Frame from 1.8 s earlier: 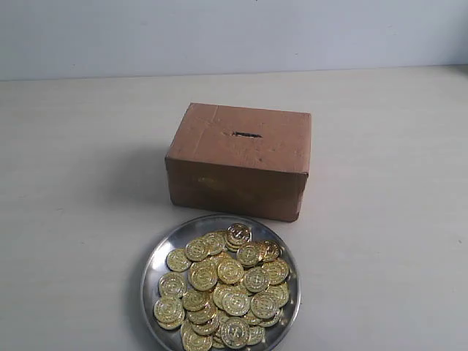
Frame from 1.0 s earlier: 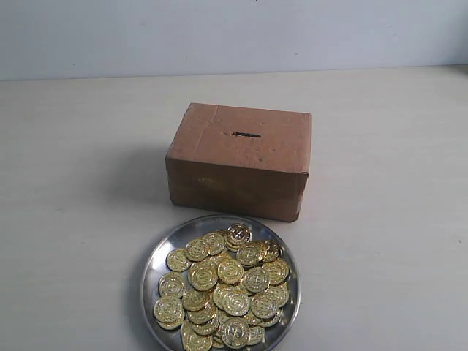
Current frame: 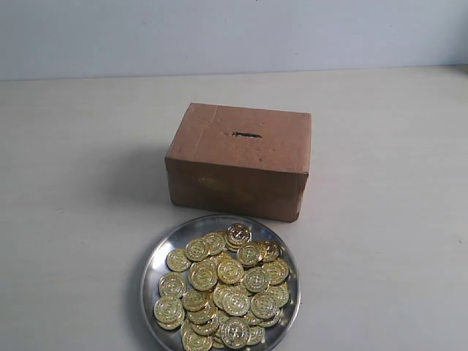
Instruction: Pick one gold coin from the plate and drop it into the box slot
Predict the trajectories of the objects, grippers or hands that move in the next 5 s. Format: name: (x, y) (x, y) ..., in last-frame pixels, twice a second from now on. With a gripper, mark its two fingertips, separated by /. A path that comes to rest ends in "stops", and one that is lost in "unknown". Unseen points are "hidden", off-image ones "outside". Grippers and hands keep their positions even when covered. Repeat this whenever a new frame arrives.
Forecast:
robot's right gripper: outside (259, 113)/(259, 113) (171, 220)/(197, 192) (173, 265)/(205, 230) (183, 283)/(215, 249) (183, 295)/(214, 263) (183, 294)/(214, 262) (185, 297)/(215, 265) (186, 295)/(215, 265) (188, 293)/(216, 263) (184, 296)/(211, 264)

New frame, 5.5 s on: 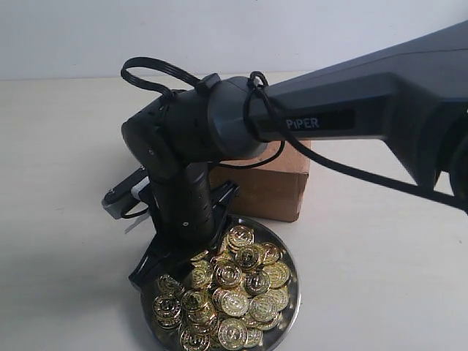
robot's left gripper: outside outside outside outside outside outside outside outside outside (22, 250)/(27, 320) (30, 347)/outside
robot's right gripper: (183, 284)/(211, 254) (176, 290)/(204, 259) (177, 290)/(203, 261) (179, 291)/(204, 261) (180, 292)/(205, 262) (182, 295)/(207, 266) (185, 293)/(205, 268) (164, 306)/(180, 274) (74, 287)/(98, 244) outside/(85, 310) outside/(88, 308)

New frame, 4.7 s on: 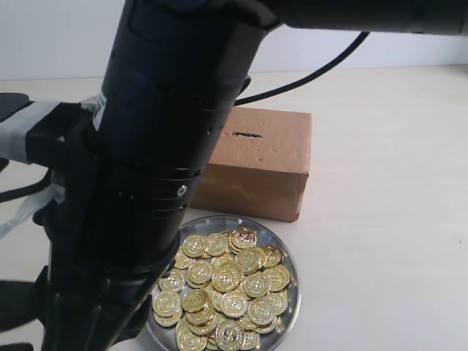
gold coin: hidden hidden hidden hidden (100, 286) (180, 193) (249, 134) (257, 121) hidden hidden hidden
robot's left gripper: (30, 306)/outside (47, 340)/outside (78, 307)/outside (75, 330)/(70, 350) (74, 339)/(74, 341) (178, 179)/(177, 182) (256, 134)/(255, 136) (252, 125)/(251, 126) (244, 123)/(243, 124) (239, 138)/(239, 139) (247, 118)/(238, 147)
robot's right gripper: outside/(88, 308) outside/(92, 310) outside/(81, 318) outside/(79, 318) (95, 291)/(131, 203) (255, 156)/(304, 71) outside/(428, 322) outside outside outside outside

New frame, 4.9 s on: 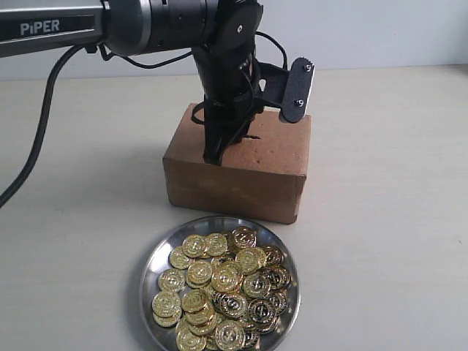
robot's left gripper: (245, 127)/(239, 145) (227, 94)/(227, 96) (176, 39)/(176, 40) (80, 169)/(81, 170) (65, 238)/(65, 239) (66, 248)/(66, 248) outside outside outside stops
robot's right gripper: outside (448, 213)/(450, 205) outside (420, 162)/(420, 162) (412, 225)/(413, 225) (413, 230)/(413, 230) outside outside outside outside outside

